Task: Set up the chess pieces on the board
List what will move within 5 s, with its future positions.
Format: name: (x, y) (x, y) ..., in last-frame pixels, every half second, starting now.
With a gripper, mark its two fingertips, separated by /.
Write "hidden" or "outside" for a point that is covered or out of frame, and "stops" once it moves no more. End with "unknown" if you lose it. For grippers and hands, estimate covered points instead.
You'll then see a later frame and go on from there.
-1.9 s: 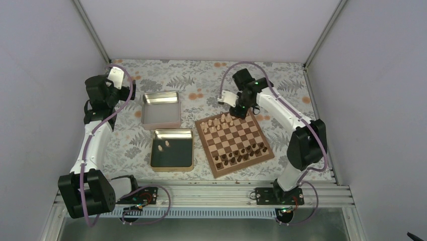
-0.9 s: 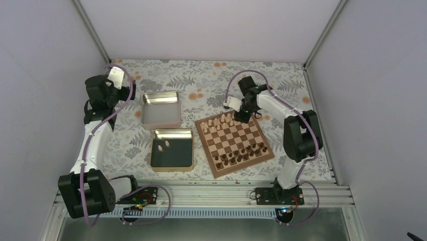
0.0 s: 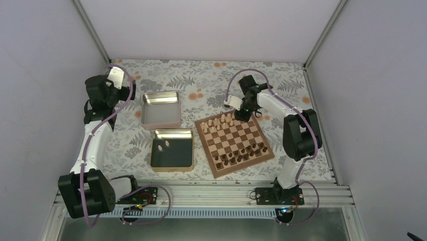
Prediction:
robot's right gripper: (237, 119)/(238, 117) (237, 119)/(238, 117) (237, 120)/(238, 117) (236, 121)/(238, 118) (233, 122)/(235, 118) (231, 120)/(233, 116) (230, 122)/(232, 118) (231, 123)/(233, 119) (231, 122)/(232, 120) (232, 122)/(233, 121) (207, 123)/(208, 122)

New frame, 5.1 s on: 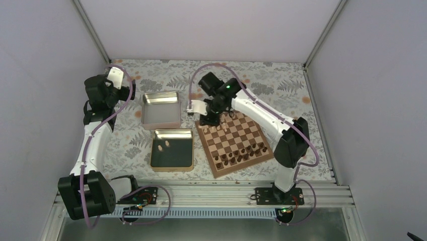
robot's right gripper: (201, 124)/(201, 123) (182, 135)/(182, 134) (179, 143)/(179, 142) (210, 120)/(211, 119) (250, 115)/(251, 113) (253, 116)/(253, 115) (250, 115)/(251, 114) (249, 116)/(250, 114) (249, 117)/(251, 115) (232, 118)/(234, 114) (226, 127)/(228, 124)

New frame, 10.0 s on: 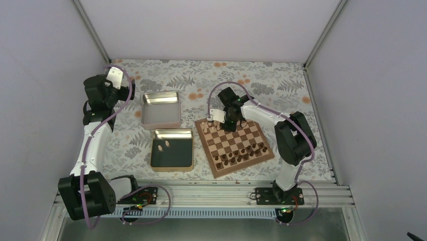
robot's right gripper: (223, 127)/(223, 126) (227, 133)/(227, 132) (225, 126)/(226, 122) (224, 125)/(225, 122) (225, 124)/(226, 120) (223, 124)/(225, 121) (224, 124)/(224, 123) (223, 114)/(224, 113) (218, 112)/(218, 111) (234, 124)/(234, 123) (233, 123)/(233, 122)

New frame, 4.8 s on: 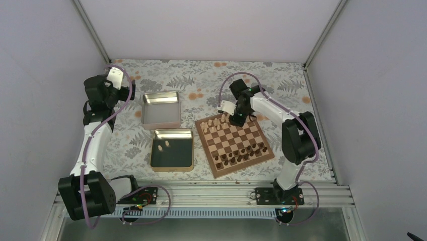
robot's right gripper: (233, 124)/(233, 123) (232, 123)/(233, 122) (231, 123)/(232, 121) (231, 123)/(233, 120) (212, 118)/(214, 113) (182, 140)/(181, 133) (169, 151)/(167, 144) (169, 146)/(168, 139) (165, 142)/(164, 135) (168, 138)/(167, 133) (168, 138)/(168, 137)

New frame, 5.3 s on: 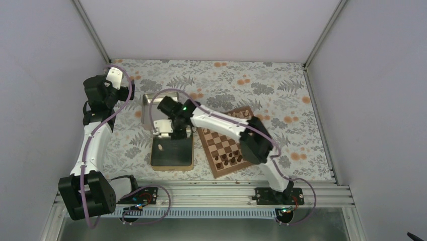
robot's right gripper: (173, 134)/(173, 133) (234, 110)/(234, 109) (237, 118)/(238, 117) (237, 121)/(238, 120) (237, 119)/(238, 118) (237, 120)/(238, 119) (237, 121)/(239, 118) (188, 128)/(188, 121) (166, 150)/(165, 143) (162, 149)/(161, 141) (161, 150)/(160, 141)

